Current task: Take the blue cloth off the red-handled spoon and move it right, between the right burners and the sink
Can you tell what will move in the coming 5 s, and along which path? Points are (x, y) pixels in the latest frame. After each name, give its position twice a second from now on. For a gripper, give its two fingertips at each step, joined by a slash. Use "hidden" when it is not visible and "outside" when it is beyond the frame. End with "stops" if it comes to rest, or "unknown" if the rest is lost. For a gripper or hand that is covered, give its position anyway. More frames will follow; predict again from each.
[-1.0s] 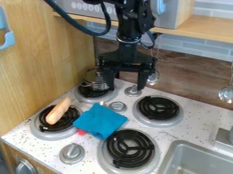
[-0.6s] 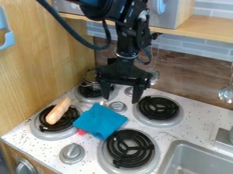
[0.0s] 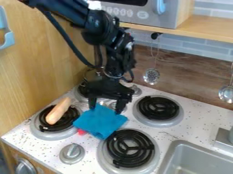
blue cloth: (100, 121) (100, 121) (100, 121) (100, 122) (98, 124) (96, 127) (98, 125) (111, 123) (127, 124) (139, 130) (147, 139)
black robot gripper: (92, 109)/(118, 114) (76, 117)/(102, 117) (80, 114)/(104, 115) (83, 114)/(105, 115) (87, 120)/(104, 121) (91, 126)/(103, 126) (95, 124)/(103, 124) (111, 121)/(118, 121) (127, 125)/(135, 126) (140, 131)/(148, 132) (149, 139)/(157, 141)

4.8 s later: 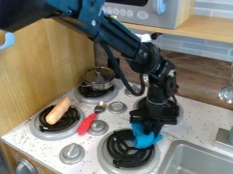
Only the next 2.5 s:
blue cloth: (146, 135) (149, 147) (150, 166) (152, 161) (157, 145) (162, 130)
black robot gripper: (147, 136)/(155, 137) (151, 147)/(159, 149) (151, 169)/(160, 171) (153, 162)/(162, 164) (157, 145)/(166, 146) (162, 128)/(170, 129)

